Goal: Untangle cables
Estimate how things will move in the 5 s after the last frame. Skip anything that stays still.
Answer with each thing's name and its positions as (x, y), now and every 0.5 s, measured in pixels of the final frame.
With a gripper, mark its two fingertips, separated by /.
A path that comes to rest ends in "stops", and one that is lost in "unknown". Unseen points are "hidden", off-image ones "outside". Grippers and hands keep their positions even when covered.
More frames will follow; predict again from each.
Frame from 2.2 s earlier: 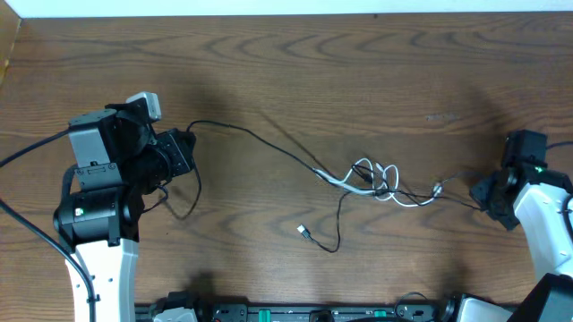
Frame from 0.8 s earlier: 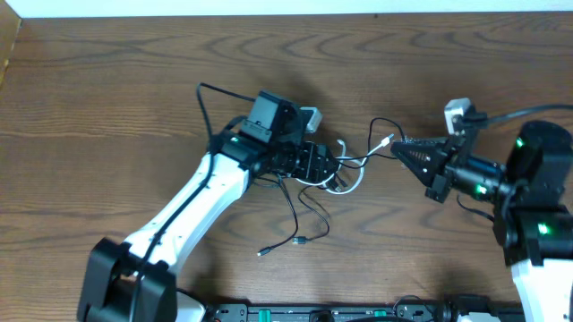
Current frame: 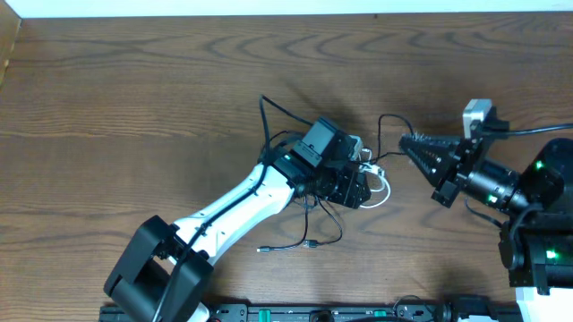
white cable: (365, 176) (373, 176) (382, 176) (387, 185) (386, 187) (397, 187) (405, 187) (400, 188) stops
thick black cable: (318, 194) (322, 195) (326, 197) (327, 202) (330, 202) (331, 198) (339, 196) stops
thin black USB cable: (360, 173) (380, 157) (401, 142) (406, 137) (411, 142) (470, 149) (499, 160) (485, 165) (479, 167) (479, 167) (506, 167)
robot's left gripper: (343, 189)/(370, 197) (321, 187)/(343, 193) (321, 181)/(342, 186) (353, 178)/(378, 186) (330, 191)/(358, 197) (304, 185)/(332, 188) stops
robot's right gripper: (402, 140)/(402, 140) (429, 104)/(429, 104) (468, 80)/(468, 80) (464, 89)/(464, 89) (477, 93)/(477, 93) (529, 138)/(529, 138) outside (504, 128)/(529, 148) (420, 145)/(444, 157) (427, 159)/(427, 159) (494, 75)/(494, 75)

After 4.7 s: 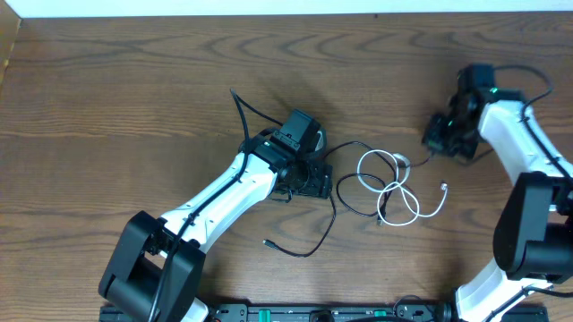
white cable: (399, 189) (400, 188) (401, 187) (401, 187) (400, 188) (389, 176) (376, 132) (371, 109) (377, 112) (407, 106) (455, 114)
thick black cable: (341, 195) (341, 195) (341, 195) (341, 195) (341, 195) (339, 192) (332, 186) (328, 181) (328, 180) (329, 179) (348, 178)
thin black USB cable: (483, 163) (521, 170) (548, 174) stops
robot's left gripper: (303, 185)/(332, 189) (303, 186)/(332, 189) (303, 186)/(332, 189) (303, 186)/(332, 189) (302, 187)/(331, 191) (302, 187)/(330, 191) (301, 188)/(330, 192) (301, 188)/(330, 192) (296, 162)/(326, 166) stops
robot's right gripper: (432, 149)/(432, 149) (564, 69)/(564, 69) (530, 82)/(563, 103) (420, 161)/(450, 170) (391, 199)/(403, 199) (373, 189)/(373, 189) (360, 90)/(360, 90) (377, 69)/(377, 69) (391, 72)/(391, 72) (425, 56)/(425, 56) (568, 50)/(568, 50)

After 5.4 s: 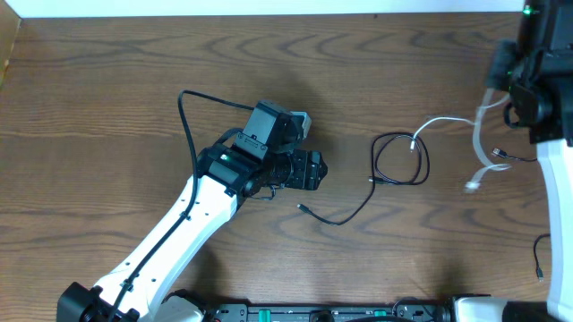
white cable: (470, 134) (441, 114) (439, 97) (461, 89) (477, 108) (535, 123) (536, 142) stops
robot's left gripper: (297, 166)/(327, 171) (296, 168)/(326, 172) (296, 168)/(326, 172) (296, 168)/(326, 172) (296, 169)/(325, 173) (296, 169)/(325, 173) (296, 169)/(325, 173) (295, 170)/(325, 174) (272, 173)/(304, 175) stops
robot's right gripper: (518, 60)/(518, 60) (464, 75)/(464, 75) (492, 28)/(492, 28) (547, 4)/(547, 4) (529, 44)/(529, 44) outside outside (471, 99)/(506, 114) (381, 147)/(404, 146) (364, 165)/(380, 163) (372, 172)/(381, 172)

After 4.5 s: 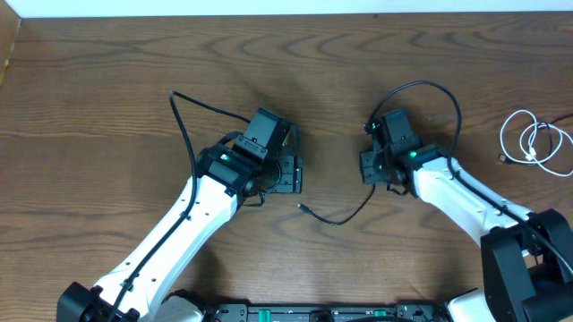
thick black cable: (380, 175) (380, 175) (380, 175) (378, 174) (391, 140) (487, 128) (524, 131) (530, 140) (535, 154) stops
robot's left gripper: (269, 174)/(301, 176) (269, 174)/(301, 176) (269, 174)/(301, 176) (269, 174)/(301, 176) (269, 174)/(301, 176) (269, 174)/(301, 176) (268, 175)/(300, 177) (268, 177)/(300, 178) (268, 176)/(300, 178) (263, 160)/(297, 161) (211, 177)/(244, 166)
robot's right gripper: (364, 165)/(380, 163) (372, 172)/(381, 172) (373, 174)/(381, 174) (377, 173)/(377, 173) (414, 95)/(414, 95) (542, 73)/(542, 73) outside outside (558, 90)/outside (431, 101)/(473, 110) (392, 154)/(435, 154)

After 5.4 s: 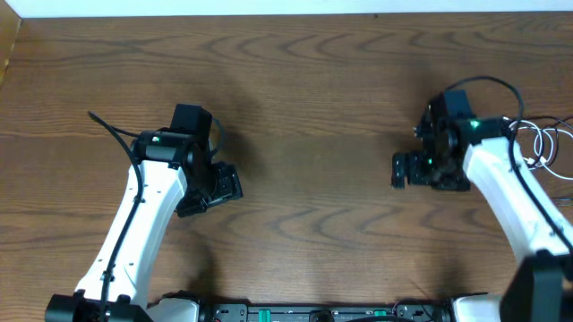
robot's left gripper: (203, 206)/(237, 195) (191, 215)/(230, 206) (183, 217)/(227, 208) (183, 217)/(227, 208) (183, 217)/(227, 208) (183, 217)/(227, 208) (183, 217)/(227, 208) (183, 217)/(227, 208) (183, 217)/(227, 208) (183, 217)/(227, 208) (174, 237)/(219, 228)
robot's right gripper: (394, 181)/(437, 185) (403, 192)/(449, 193) (406, 191)/(452, 192) (406, 191)/(452, 192) (418, 189)/(466, 191) (419, 196)/(466, 192) (415, 181)/(461, 173) (409, 186)/(457, 176) stops

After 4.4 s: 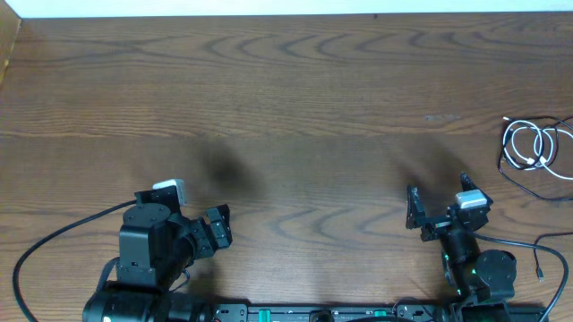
robot's left gripper: (183, 217)/(227, 208) (172, 233)/(218, 223) (191, 210)/(214, 207) (204, 182)/(231, 186) (219, 184)/(245, 194) (212, 180)/(254, 198) (211, 179)/(254, 200) (207, 179)/(251, 198) (203, 179)/(247, 195) stops

